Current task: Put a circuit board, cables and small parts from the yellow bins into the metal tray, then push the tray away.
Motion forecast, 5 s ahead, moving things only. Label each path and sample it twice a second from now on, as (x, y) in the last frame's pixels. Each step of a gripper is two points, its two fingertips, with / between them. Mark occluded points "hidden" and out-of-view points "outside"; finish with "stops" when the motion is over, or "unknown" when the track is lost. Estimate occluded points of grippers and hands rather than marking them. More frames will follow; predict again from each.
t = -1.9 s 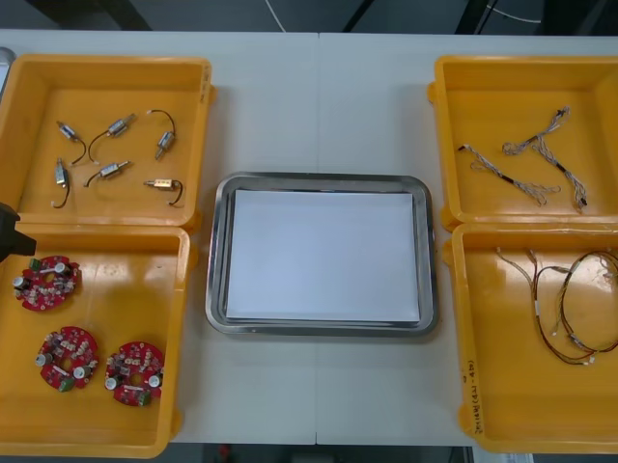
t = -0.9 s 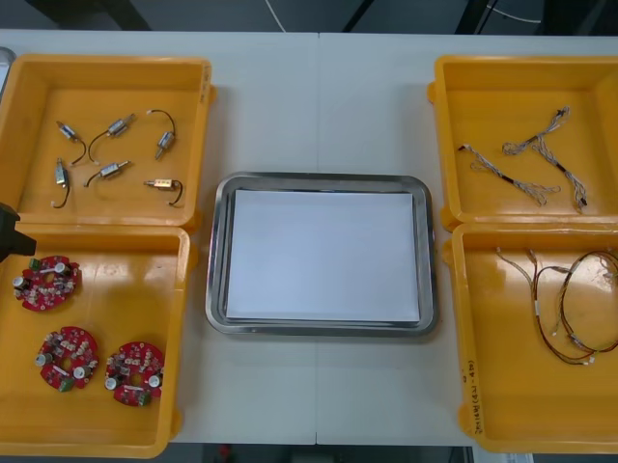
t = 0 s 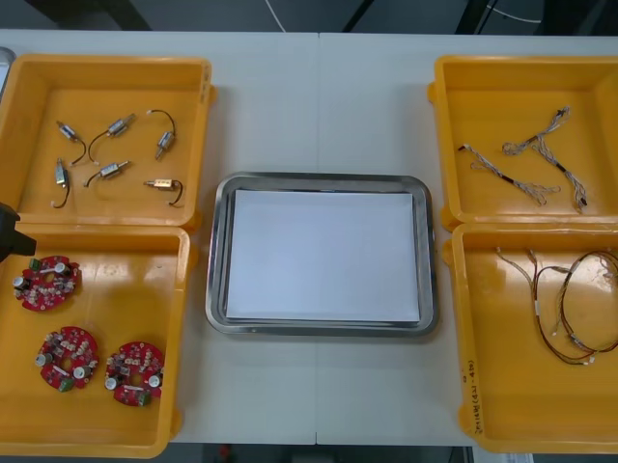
robot's left gripper: (31, 251)/outside (31, 251)/outside (31, 251)/outside (31, 251)/outside (31, 251)/outside (30, 257)/outside (22, 260)/outside (26, 255)/outside (19, 256)/outside (26, 265)/outside (35, 269)/(2, 268)

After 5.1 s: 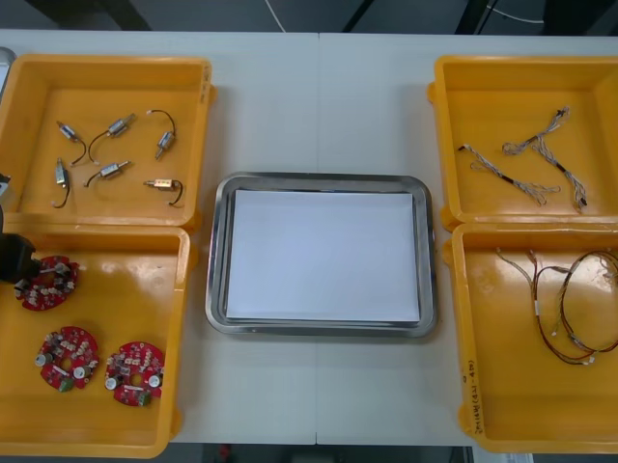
red circuit board: (47, 283) (47, 283) (43, 284) (44, 296) (38, 295) (38, 288) (82, 268) (161, 254) (223, 280) (247, 287) (260, 288)
multicolored cable harness: (605, 304) (605, 304) (605, 304) (605, 304) (605, 304) (605, 304) (605, 304) (602, 307) (605, 310) (616, 314) hidden
robot's left gripper: (36, 271)/(3, 270) (42, 275)/(10, 274) (39, 282)/(11, 281) (30, 282)/(24, 282) (18, 276)/(12, 276) (9, 272)/(2, 271) (53, 238)/(46, 235) (143, 233)/(135, 232) (206, 255)/(199, 253) (233, 264)/(226, 262) (246, 267)/(239, 265)
robot's right gripper: outside outside (605, 322)/outside (599, 321)/outside (599, 319)/outside (594, 319)/outside (591, 319)/(616, 342) (601, 333)/(602, 333) (609, 339)/(610, 339) outside outside

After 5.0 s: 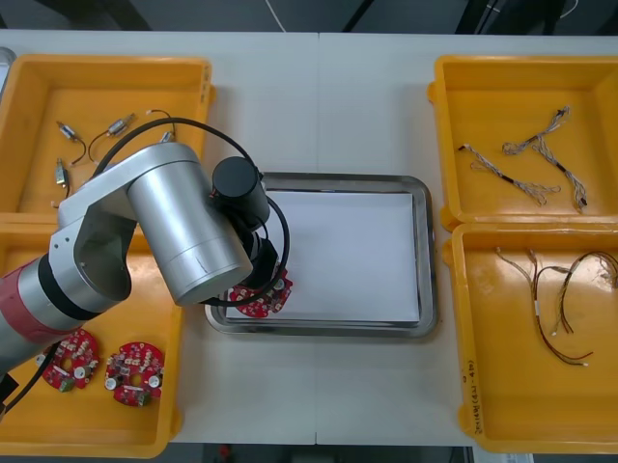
multicolored cable harness: hidden (616, 260) (606, 245) (578, 255) (567, 257) (564, 254) (511, 251) (425, 261) (391, 275) (368, 271) (357, 277)
robot's left gripper: (246, 267)/(239, 265) (251, 269)/(245, 267) (254, 271)/(243, 268) (264, 271)/(233, 265) (236, 244)/(202, 242) (184, 177)/(148, 185) (114, 156)/(79, 162) (76, 140)/(40, 149) (52, 171)/(16, 176) (50, 166)/(15, 173) (55, 155)/(22, 163)
robot's right gripper: outside outside outside (597, 279)/(597, 278) (595, 274)/(596, 273) (594, 271)/(595, 271) (539, 261)/(540, 261) (448, 263)/(448, 262) (419, 278)/(419, 277) (390, 264)/(390, 263) (377, 274)/(377, 274)

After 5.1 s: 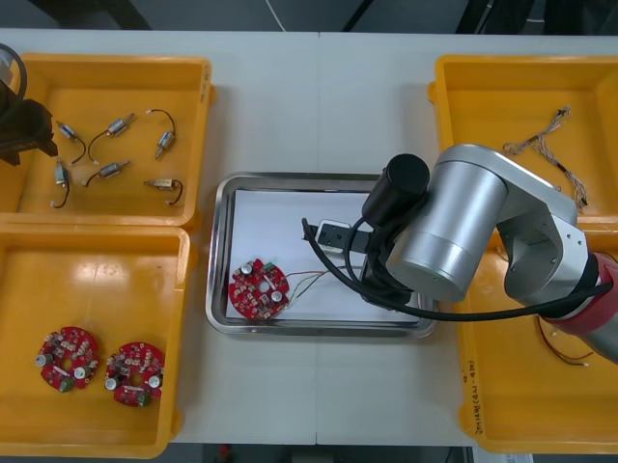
small metal solenoid with wire: (62, 180) (62, 180) (62, 180) (64, 180) (61, 169) (70, 149) (86, 126) (171, 141) (221, 184) (241, 198) (243, 216)
robot's left gripper: (55, 155)/(23, 163) (60, 161)/(29, 169) (76, 176)/(46, 183) (72, 177)/(65, 179) (73, 172)/(65, 174) (67, 149)/(58, 150) (96, 124)/(86, 123) (178, 135)/(169, 136) (231, 179)/(222, 179) (251, 194)/(242, 193) (253, 214)/(246, 214)
robot's right gripper: (375, 272)/(376, 271) (381, 270)/(381, 268) (377, 282)/(384, 252) (390, 279)/(399, 250) (404, 222)/(420, 194) (441, 170)/(464, 145) (515, 132)/(545, 113) (597, 120)/outside outside outside (615, 136)/outside

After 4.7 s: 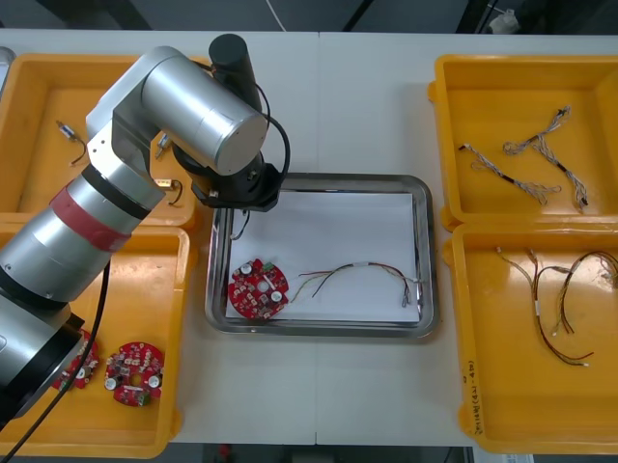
gray bundled cable: (563, 173) (563, 173) (563, 173) (563, 173) (563, 173) (563, 173) (562, 171) (581, 159) (608, 139) (578, 135) (514, 143)
robot's left gripper: (253, 205)/(245, 204) (253, 215)/(246, 214) (264, 215)/(235, 213) (265, 209)/(234, 206) (204, 163)/(170, 167) (141, 135)/(107, 146) (103, 134)/(71, 150) (84, 126)/(54, 141) (81, 128)/(54, 144) (77, 127)/(51, 142) (74, 122)/(49, 137)
robot's right gripper: outside (605, 138)/outside (585, 155)/(615, 151) (568, 169)/(596, 165) (555, 181)/(582, 179) (551, 181)/(577, 178) (563, 178)/(563, 178) (578, 169)/(578, 169) outside outside (545, 114)/(545, 114)

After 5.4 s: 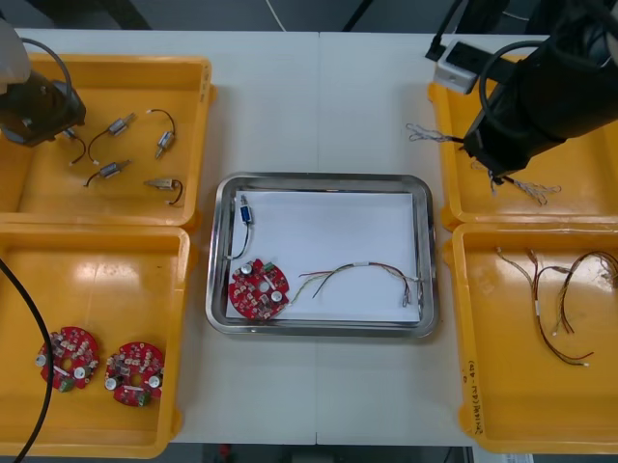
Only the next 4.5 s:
gray bundled cable: (463, 150) (412, 187) (375, 213) (364, 223) stops
small metal solenoid with wire: (71, 138) (70, 137) (68, 134) (71, 123) (76, 113) (96, 116) (117, 120) (143, 129) (173, 141) (203, 153)
robot's left gripper: (83, 124)/(58, 138) (80, 133)/(68, 139) (80, 136)/(72, 140) (84, 125)/(75, 128) (86, 115)/(75, 117) (93, 120)/(81, 121) (134, 123)/(123, 124) (146, 123)/(135, 124) (155, 127)/(144, 128) (221, 154)/(210, 154)
robot's right gripper: (468, 150)/(468, 150) (409, 201)/(409, 200) (380, 206)/(380, 206) (365, 218)/(365, 217) (370, 214)/(370, 213) (373, 236)/(374, 207) (387, 242)/(389, 213) (402, 207)/(411, 177) (463, 173)/(478, 145) (535, 178)/(559, 154)

